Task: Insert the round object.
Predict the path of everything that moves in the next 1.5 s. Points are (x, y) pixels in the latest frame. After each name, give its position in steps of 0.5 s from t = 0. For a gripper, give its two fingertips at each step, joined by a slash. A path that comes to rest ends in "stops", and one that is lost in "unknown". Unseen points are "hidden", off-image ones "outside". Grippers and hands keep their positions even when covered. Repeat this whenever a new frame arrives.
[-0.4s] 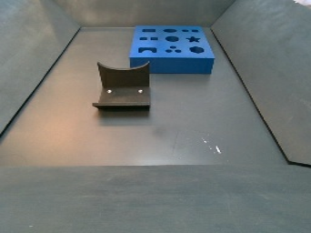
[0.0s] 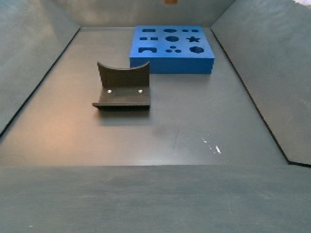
brown cylinder peg: (171, 0) (170, 9) (172, 20) (170, 30)
robot gripper: outside (162, 3)/(178, 3) (164, 14)/(181, 14) (162, 27)/(179, 27)

